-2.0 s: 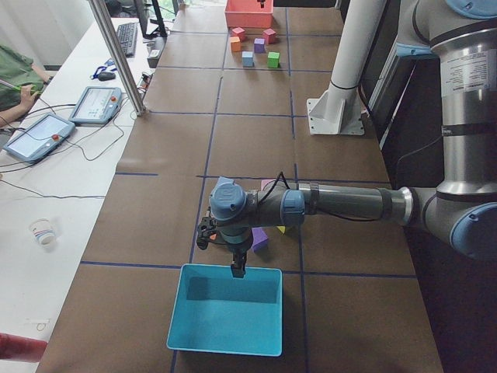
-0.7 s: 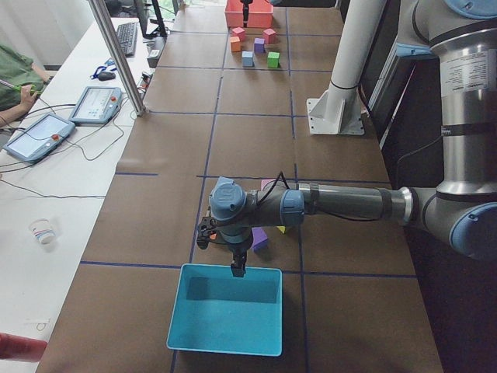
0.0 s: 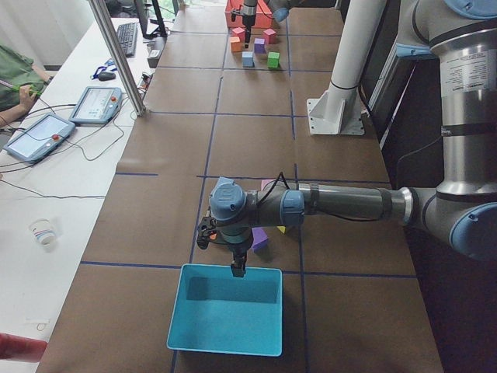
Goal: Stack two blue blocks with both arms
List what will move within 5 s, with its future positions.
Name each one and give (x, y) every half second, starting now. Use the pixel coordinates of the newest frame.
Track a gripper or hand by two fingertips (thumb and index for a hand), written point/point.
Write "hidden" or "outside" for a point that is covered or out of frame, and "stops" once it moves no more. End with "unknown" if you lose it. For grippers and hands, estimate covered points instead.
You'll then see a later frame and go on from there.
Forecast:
light blue block: (248, 59) (248, 59) (248, 59) (246, 60) (241, 65) (234, 88) (231, 104) (232, 110) stops
left gripper: (238, 277)/(239, 270) (238, 277)/(239, 270) (238, 277)/(239, 270) (238, 277)/(239, 270) (238, 277)/(239, 270) (238, 277)/(239, 270) (238, 277)/(239, 270) (238, 277)/(239, 270) (233, 273)/(235, 266) (223, 264)/(225, 257) (212, 256)/(216, 249)
right gripper: (247, 48)/(247, 45) (249, 57)/(249, 53) (250, 60)/(249, 56) (248, 64)/(247, 59) (243, 69)/(242, 64) (235, 93)/(235, 87) (230, 108)/(231, 102) (231, 113)/(232, 108) (229, 103)/(229, 98) (223, 77)/(223, 72) (218, 51)/(217, 47)
person's hand: (30, 86)/(36, 93) (30, 86)/(36, 93) (31, 86)/(36, 93) (32, 86)/(37, 92) (35, 87)/(40, 92) (38, 88)/(41, 92) stops

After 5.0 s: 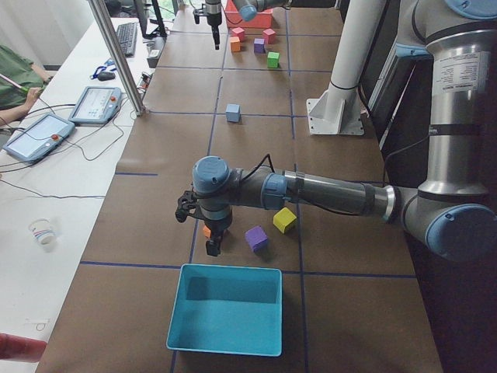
light blue block: hidden hidden hidden (225, 187) (225, 187) (225, 182) (224, 164) (222, 146) (225, 131) (228, 117) (232, 103)
left gripper: (212, 256)/(216, 249) (212, 232)/(217, 226) (213, 209)/(217, 203) (214, 195)/(219, 190) (217, 193)/(224, 188) (220, 187)/(226, 181) (219, 169)/(224, 163) (218, 152)/(221, 144) (220, 136)/(223, 129) (224, 121)/(227, 115) (228, 106)/(231, 101)

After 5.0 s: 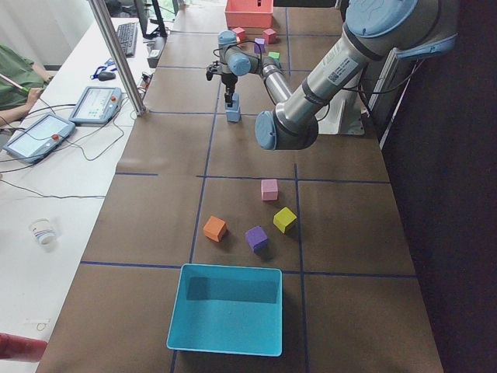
left gripper: (228, 106)/(231, 100) (226, 104)/(228, 98) (223, 101)/(226, 96) (220, 125)/(223, 119) (215, 175)/(219, 169) (210, 225)/(215, 219) (210, 258)/(215, 251) (215, 266)/(220, 260) (220, 273)/(225, 267) stops

